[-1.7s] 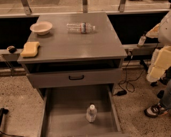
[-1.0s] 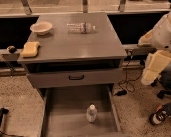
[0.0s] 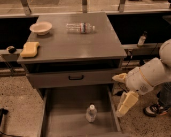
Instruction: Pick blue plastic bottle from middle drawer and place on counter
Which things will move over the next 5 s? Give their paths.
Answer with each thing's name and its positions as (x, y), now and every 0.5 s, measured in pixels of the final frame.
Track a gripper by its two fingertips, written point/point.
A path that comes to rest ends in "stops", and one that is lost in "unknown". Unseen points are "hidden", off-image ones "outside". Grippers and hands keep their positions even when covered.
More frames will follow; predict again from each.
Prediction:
robot gripper with yellow fingers: (118, 115)/(113, 78) (104, 121)/(102, 81) (91, 126)/(91, 85) (88, 121)/(91, 83) (86, 116)/(91, 82) (83, 117)/(88, 87) (81, 120)/(85, 92) (82, 122)/(86, 94) (82, 120)/(85, 96) (81, 117)/(83, 99) (82, 115)/(85, 100)

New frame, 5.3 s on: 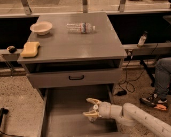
blue plastic bottle with white cap: (93, 113) (102, 109) (115, 102) (124, 95) (133, 88) (132, 73) (127, 53) (117, 36) (111, 20) (108, 18) (103, 19)
robot gripper with yellow fingers: (83, 114)/(87, 100) (91, 109)/(95, 94) (103, 103)/(107, 86) (112, 95)/(114, 78) (121, 86)/(122, 70) (122, 71)/(121, 54) (118, 47)/(115, 32) (106, 25)/(105, 16) (98, 8)/(99, 4) (95, 6)/(97, 2) (90, 8)/(94, 3)

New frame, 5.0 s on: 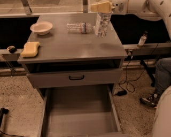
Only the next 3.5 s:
blue plastic bottle with white cap: (103, 19) (103, 23) (104, 26) (104, 29) (104, 30) stops
robot gripper with yellow fingers: (90, 8)/(94, 3) (89, 12)/(95, 5) (90, 16)/(95, 8) (90, 19)/(96, 11) (91, 20)/(96, 12) (91, 21)/(97, 11) (93, 25)/(100, 7) (106, 24)/(113, 2)

